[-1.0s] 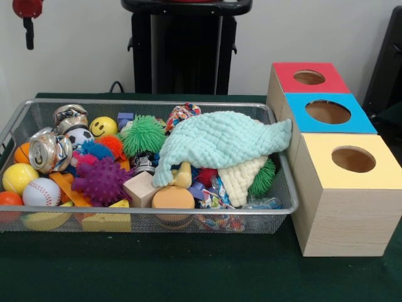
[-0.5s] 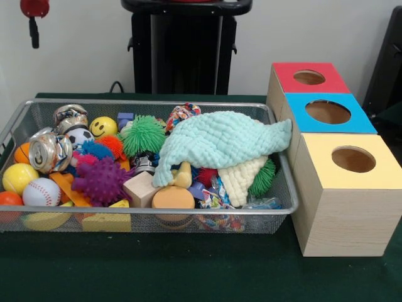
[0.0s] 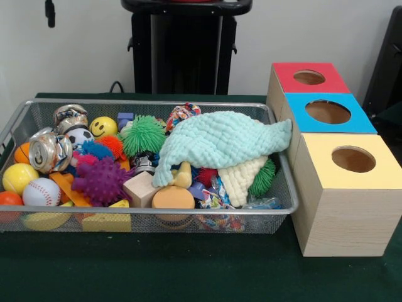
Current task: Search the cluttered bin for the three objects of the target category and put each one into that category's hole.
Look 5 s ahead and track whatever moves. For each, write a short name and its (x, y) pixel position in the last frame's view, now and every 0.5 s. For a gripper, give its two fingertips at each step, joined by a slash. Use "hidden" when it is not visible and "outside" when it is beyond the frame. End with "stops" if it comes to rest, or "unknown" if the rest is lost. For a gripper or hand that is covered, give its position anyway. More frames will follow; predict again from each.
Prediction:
gripper: (49, 22)/(45, 15) (70, 15)/(65, 8) (102, 20)/(96, 13) (120, 37)/(116, 29) (125, 43)/(124, 34) (140, 53)/(139, 43) (141, 64)/(142, 54) (127, 67)/(129, 58) (121, 54)/(121, 45) (105, 42)/(105, 33) (99, 38)/(96, 28)

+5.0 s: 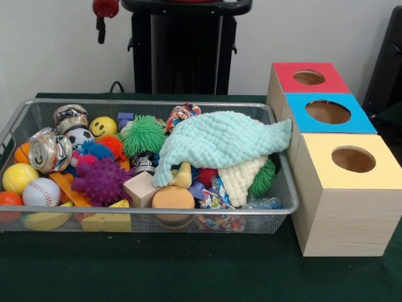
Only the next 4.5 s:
gripper: (97, 38)/(95, 28) (104, 41)/(102, 31) (93, 45)/(93, 35) (100, 56)/(102, 46) (118, 67)/(118, 57) (126, 62)/(125, 52) (128, 45)/(124, 36) (122, 40)/(118, 31) (128, 41)/(126, 32) (141, 56)/(140, 47)

